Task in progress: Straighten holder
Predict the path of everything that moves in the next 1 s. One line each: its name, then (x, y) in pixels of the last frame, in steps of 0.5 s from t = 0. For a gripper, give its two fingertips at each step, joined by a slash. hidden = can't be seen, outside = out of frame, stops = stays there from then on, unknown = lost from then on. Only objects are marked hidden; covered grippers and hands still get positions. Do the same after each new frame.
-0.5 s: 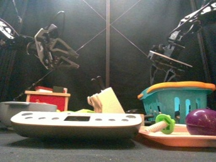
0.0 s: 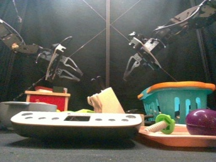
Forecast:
teal basket with orange handles: (177, 103) (172, 101) (177, 102)
left gripper: (82, 75)/(80, 80) (96, 93)/(92, 96) (94, 94)/(91, 97)
right gripper: (124, 79)/(126, 81) (119, 106)/(121, 108) (120, 103)/(122, 105)

